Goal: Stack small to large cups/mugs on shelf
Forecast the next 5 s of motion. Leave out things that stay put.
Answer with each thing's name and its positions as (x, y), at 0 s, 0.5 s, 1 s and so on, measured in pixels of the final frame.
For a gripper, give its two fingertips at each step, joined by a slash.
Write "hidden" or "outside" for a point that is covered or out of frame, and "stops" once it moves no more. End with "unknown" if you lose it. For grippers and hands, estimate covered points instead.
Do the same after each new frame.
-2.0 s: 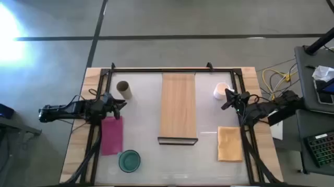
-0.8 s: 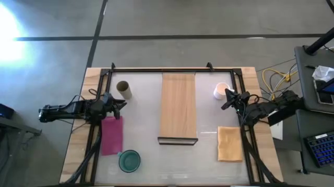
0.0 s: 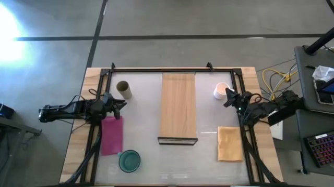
robot's right gripper: (226, 88)/(226, 88) (234, 78)/(234, 78) (261, 55)/(261, 55) (282, 42)/(282, 42) (270, 48)/(273, 48) (250, 62)/(252, 63) (255, 90)/(248, 83) (247, 61)/(250, 54) (243, 76)/(242, 68) (208, 27)/(213, 24) (235, 44)/(240, 43)

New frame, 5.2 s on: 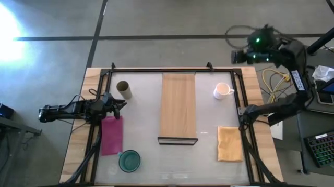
white mug: (222, 91) (222, 91) (222, 91) (222, 91) (222, 91) (222, 91) (219, 90) (207, 86) (186, 81) (177, 81) (175, 80)
robot's right gripper: (232, 59)/(237, 59) (237, 85)/(241, 85) (230, 87)/(235, 87) (227, 90)/(233, 92) (223, 90)/(229, 93) (226, 92)/(228, 93) (226, 90)/(227, 90) (213, 83)/(214, 83) (194, 80)/(194, 80) (182, 84)/(182, 84) (181, 81)/(181, 81)

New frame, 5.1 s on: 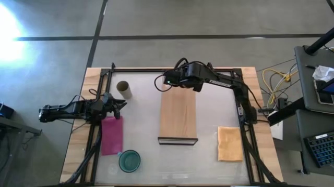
robot's left gripper: (125, 101)/(127, 103) (125, 101)/(127, 103) (126, 92)/(127, 93) (133, 93)/(134, 96) (154, 91)/(155, 94) (163, 82)/(163, 85) (168, 82)/(168, 84) (168, 84)/(168, 86) (166, 85)/(166, 87) (164, 86)/(164, 88) (165, 83)/(165, 86)
robot's right gripper: (181, 81)/(181, 81) (183, 82)/(183, 82) (183, 82)/(183, 82) (183, 82)/(183, 82) (183, 83)/(183, 83) (183, 82)/(183, 82) (182, 83)/(185, 83) (182, 85)/(186, 86) (182, 83)/(186, 83) (183, 92)/(184, 93) (186, 93)/(186, 93)

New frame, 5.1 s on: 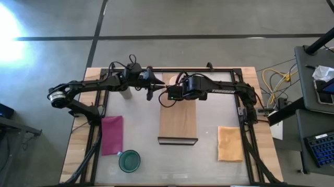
robot's left gripper: (165, 83)/(165, 85) (165, 80)/(165, 83) (150, 87)/(151, 90) (128, 102)/(128, 105) (109, 116)/(107, 119) (108, 111)/(105, 113) (140, 107)/(139, 110) (135, 151)/(135, 152) (126, 151)/(125, 156) (131, 150)/(130, 156) (134, 150)/(133, 155)
robot's right gripper: (185, 93)/(186, 93) (180, 90)/(180, 90) (179, 99)/(181, 99) (159, 113)/(164, 114) (139, 143)/(142, 143) (134, 134)/(137, 133) (164, 105)/(168, 104) (175, 101)/(179, 99) (179, 111)/(183, 110) (182, 115)/(187, 113) (182, 115)/(187, 113)

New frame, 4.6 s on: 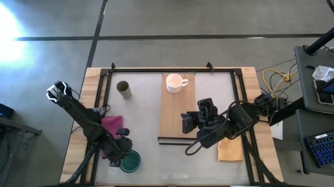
robot's left gripper: (131, 150)/(130, 156) (134, 150)/(133, 155) (134, 153)/(134, 153) (137, 155)/(136, 156) (139, 149)/(136, 155) (123, 150)/(126, 155) (117, 157)/(121, 159) (119, 164)/(124, 166) (123, 161)/(123, 161) (135, 150)/(135, 150) (137, 152)/(136, 153)
robot's right gripper: (182, 114)/(187, 113) (182, 115)/(187, 114) (184, 121)/(189, 120) (185, 123)/(189, 121) (186, 122)/(190, 121) (189, 117)/(194, 117) (190, 109)/(195, 107) (192, 104)/(197, 101) stops

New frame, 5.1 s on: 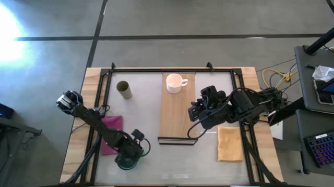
large teal mug: (127, 158) (127, 158) (128, 158) (128, 158) (128, 159) (130, 154) (139, 138) (161, 114) (171, 104) (172, 98) (174, 101)
robot's left gripper: (137, 152)/(136, 153) (134, 143)/(133, 150) (127, 147)/(129, 154) (126, 148)/(128, 154) (128, 151)/(128, 151) (132, 147)/(132, 147) (137, 123)/(137, 123) (158, 100)/(158, 100) (171, 95)/(171, 95) (172, 88)/(172, 89) (175, 89)/(175, 90)
robot's right gripper: (192, 103)/(197, 100) (192, 101)/(197, 99) (192, 100)/(197, 98) (192, 100)/(197, 98) (192, 100)/(196, 98) (192, 105)/(196, 102) (196, 120)/(200, 118) (197, 123)/(201, 121) (194, 117)/(198, 116) (192, 111)/(195, 111) (197, 107)/(197, 107)

